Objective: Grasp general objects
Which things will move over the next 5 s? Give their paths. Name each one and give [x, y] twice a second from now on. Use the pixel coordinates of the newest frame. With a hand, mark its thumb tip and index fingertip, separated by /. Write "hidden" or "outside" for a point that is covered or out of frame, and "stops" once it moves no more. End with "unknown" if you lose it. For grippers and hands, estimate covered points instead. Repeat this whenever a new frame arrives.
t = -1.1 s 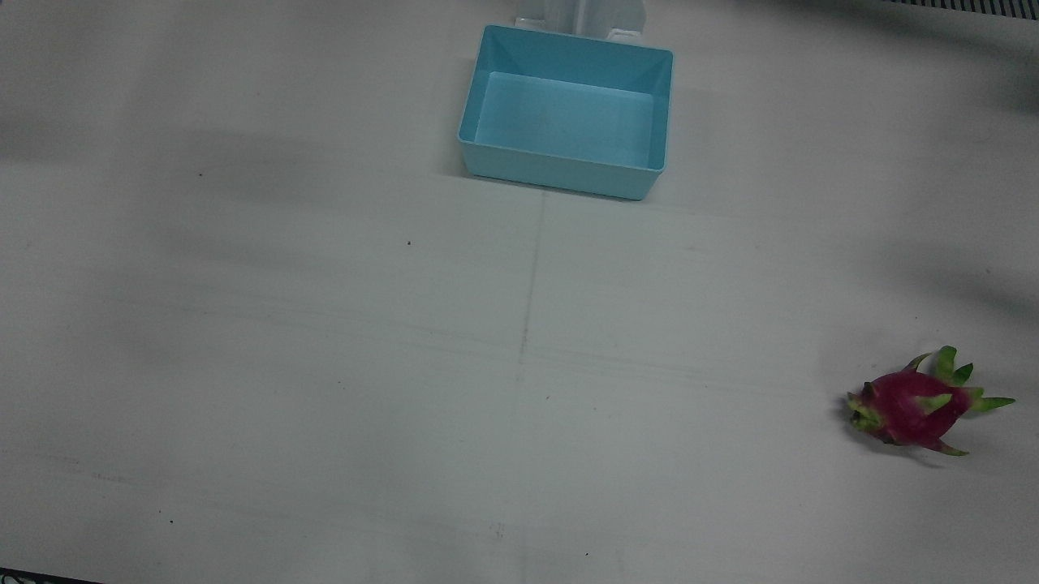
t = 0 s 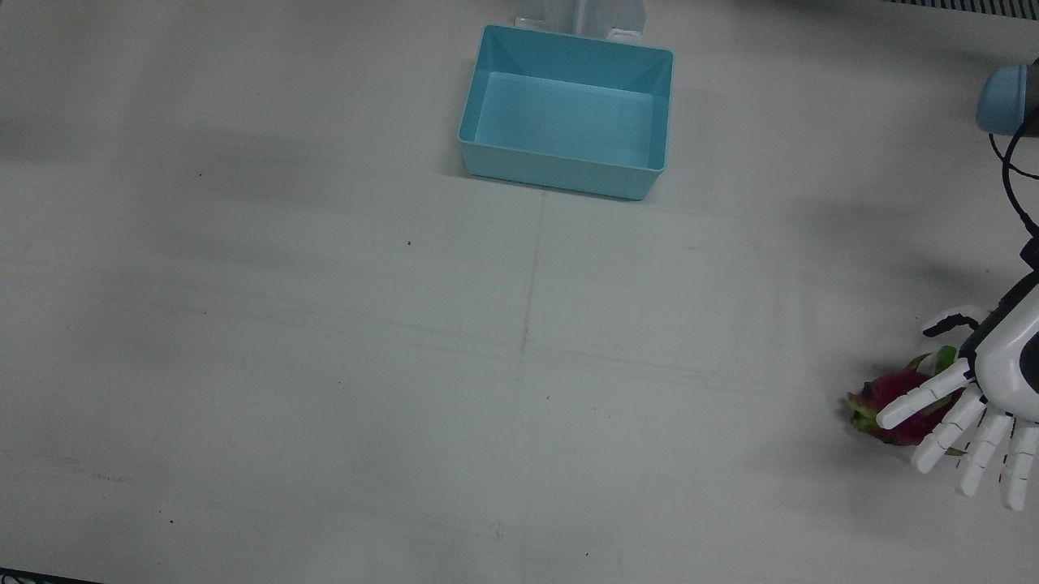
white five-fingered robot hand: [925, 331]/[881, 422] [896, 330]/[854, 423] [874, 331]/[835, 425] [885, 340]/[848, 435] [895, 349]/[860, 445] [898, 354]/[868, 454] [896, 358]/[872, 462] [894, 362]/[877, 470] [896, 361]/[890, 464] [898, 361]/[904, 457] [899, 360]/[917, 451]

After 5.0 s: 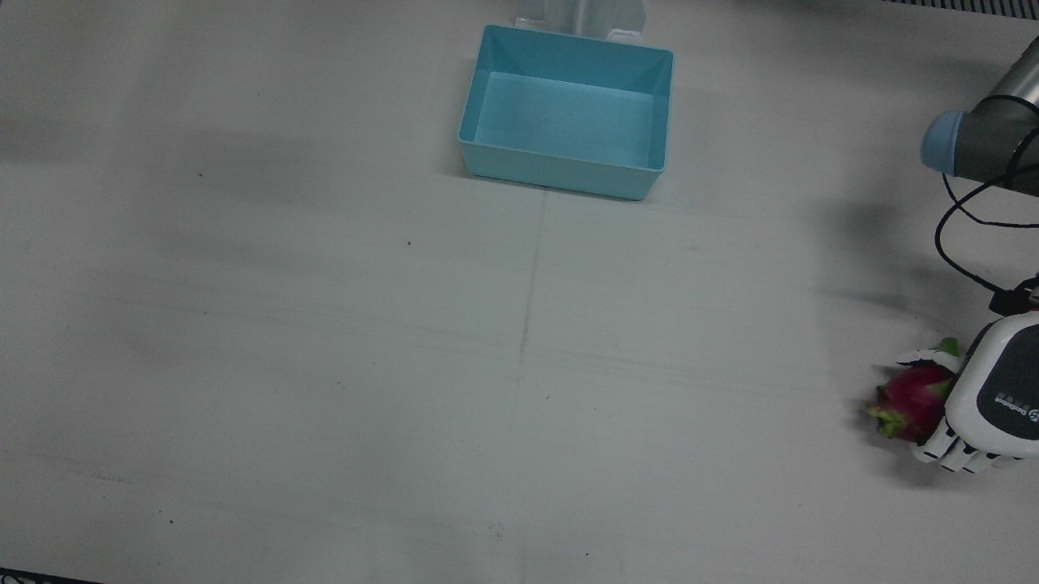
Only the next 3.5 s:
pink dragon fruit: [925, 399] [907, 385] [878, 361] [801, 299] [709, 182] [626, 73] [601, 49] [575, 26]
white five-fingered robot hand: [899, 360]/[917, 451] [880, 347]/[897, 437] [851, 322]/[861, 412] [789, 252]/[766, 347] [696, 136]/[662, 230] [612, 31]/[571, 121] [593, 17]/[545, 92] [574, 3]/[520, 63]

